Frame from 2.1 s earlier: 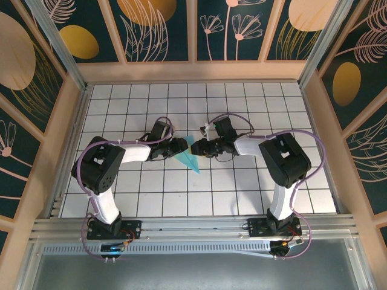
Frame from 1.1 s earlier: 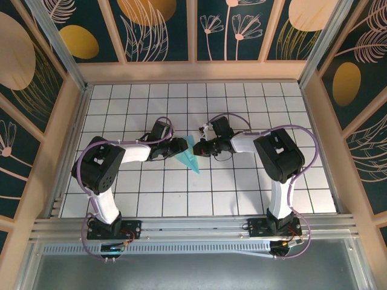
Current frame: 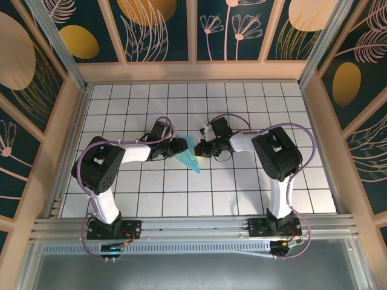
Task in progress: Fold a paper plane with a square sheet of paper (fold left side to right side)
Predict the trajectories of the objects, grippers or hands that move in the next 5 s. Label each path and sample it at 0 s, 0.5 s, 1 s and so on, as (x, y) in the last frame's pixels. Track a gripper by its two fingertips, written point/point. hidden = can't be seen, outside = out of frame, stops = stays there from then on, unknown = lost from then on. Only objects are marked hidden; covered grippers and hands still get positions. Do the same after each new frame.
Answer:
robot's left gripper: (180, 150)/(186, 147) (179, 149)/(186, 145) (186, 142)/(186, 142) (188, 147)/(188, 147) stops
robot's right gripper: (194, 154)/(194, 154) (194, 155)/(194, 155) (194, 155)/(194, 155) (194, 155)/(195, 155) (195, 155)/(195, 155) (195, 155)/(195, 155) (194, 154)/(195, 155) (193, 151)/(197, 152) (198, 151)/(198, 152) (192, 163)/(192, 163) (193, 166)/(193, 166)

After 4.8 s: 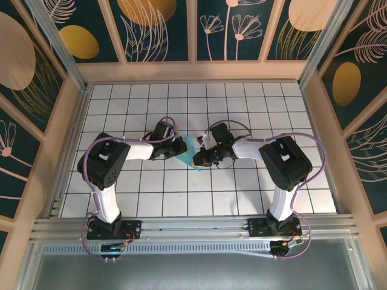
robot's right gripper: (192, 165)/(192, 165) (193, 167)/(193, 167) (194, 169)/(194, 169) (194, 170)/(194, 170) (195, 171)/(195, 171) (196, 172)/(196, 172) (200, 176)/(200, 176) (198, 159)/(198, 159) (190, 159)/(190, 159) (191, 159)/(191, 159) (193, 160)/(193, 160)

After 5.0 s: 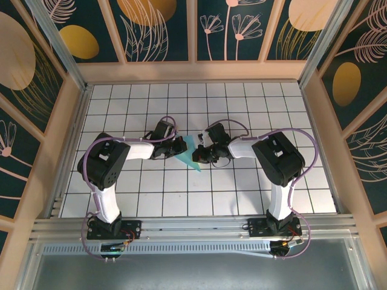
robot's left gripper: (185, 148)/(185, 148) (185, 143)/(185, 143) (188, 151)/(188, 151) (188, 150)/(188, 150) (189, 148)/(189, 148) (183, 142)/(183, 142) (183, 137)/(183, 137) (176, 128)/(176, 128) (186, 137)/(186, 137) (191, 140)/(191, 140) (189, 144)/(189, 144)

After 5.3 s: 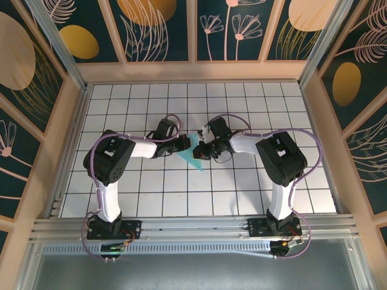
robot's right gripper: (193, 158)/(193, 158) (191, 156)/(191, 156) (192, 156)/(192, 156) (194, 159)/(194, 159) (192, 158)/(192, 158) (194, 163)/(194, 163) (195, 165)/(195, 165) (197, 169)/(197, 169) (202, 175)/(202, 175) (191, 156)/(191, 156) (191, 154)/(191, 154)

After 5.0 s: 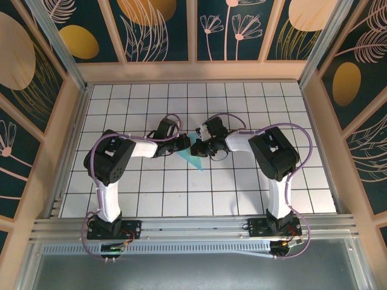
light blue paper plane: (190, 149) (190, 149) (190, 149) (190, 149) (190, 149) (189, 149) (189, 149) (189, 149) (191, 144) (196, 124) (192, 117)
robot's left gripper: (189, 143)/(189, 143) (189, 143)/(189, 143) (189, 143)/(189, 143) (189, 143)/(189, 143) (189, 138)/(190, 137) (173, 126)/(180, 124) (156, 145)/(166, 141) (152, 147)/(162, 143) (152, 146)/(163, 142) (154, 125)/(164, 123) (176, 118)/(180, 121)
robot's right gripper: (191, 154)/(191, 154) (191, 157)/(191, 157) (195, 163)/(195, 163) (200, 173)/(200, 173) (205, 161)/(209, 161) (209, 143)/(218, 144) (199, 146)/(207, 147) (194, 147)/(199, 147) (194, 146)/(194, 146) (204, 118)/(204, 118) (203, 116)/(203, 116)

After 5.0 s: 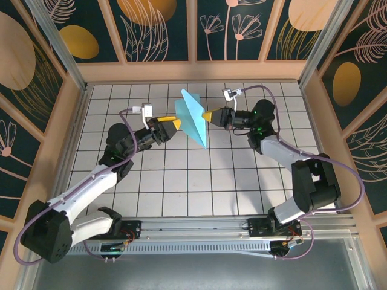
light blue paper plane: (192, 117) (188, 120) (187, 122) (186, 124) (185, 122) (186, 121) (188, 120) (189, 120) (190, 119) hidden hidden
robot's left gripper: (175, 118)/(180, 121) (182, 118)/(185, 120) (183, 119)/(186, 120) (184, 119)/(186, 120) (185, 119)/(186, 120) (185, 119)/(185, 119) (185, 117)/(185, 117) (186, 117)/(186, 117) (181, 118)/(185, 118) (141, 121)/(153, 119) (104, 135)/(121, 127)
robot's right gripper: (203, 116)/(203, 116) (197, 120)/(197, 120) (195, 122)/(195, 122) (195, 121)/(195, 121) (194, 124)/(194, 124) (196, 124)/(197, 122) (198, 128)/(202, 124) (194, 129)/(195, 127) (195, 125)/(195, 125) (197, 117)/(197, 117) (208, 128)/(208, 128)

